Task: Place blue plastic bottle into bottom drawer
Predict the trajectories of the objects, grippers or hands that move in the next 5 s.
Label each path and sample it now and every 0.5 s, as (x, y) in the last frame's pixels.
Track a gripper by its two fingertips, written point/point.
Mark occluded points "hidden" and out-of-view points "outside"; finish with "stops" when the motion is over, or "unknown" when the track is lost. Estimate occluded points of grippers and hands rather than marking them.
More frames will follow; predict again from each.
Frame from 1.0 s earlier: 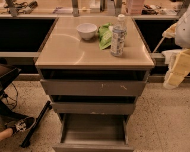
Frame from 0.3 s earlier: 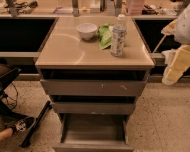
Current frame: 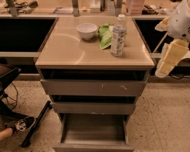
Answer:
clear plastic water bottle: (118, 37) (118, 37) (118, 37) (118, 37) (118, 37) (118, 37) (118, 37) (110, 38) (93, 42) (96, 54) (97, 54)
robot gripper: (159, 75)/(156, 28) (158, 73)/(154, 27) (153, 65)/(146, 28) (145, 57)/(137, 28) (138, 53)/(132, 26) (131, 48)/(128, 24) (124, 49)/(123, 26) (118, 51)/(116, 31) (116, 50)/(114, 33) (113, 47)/(113, 37) (115, 48)/(114, 35)

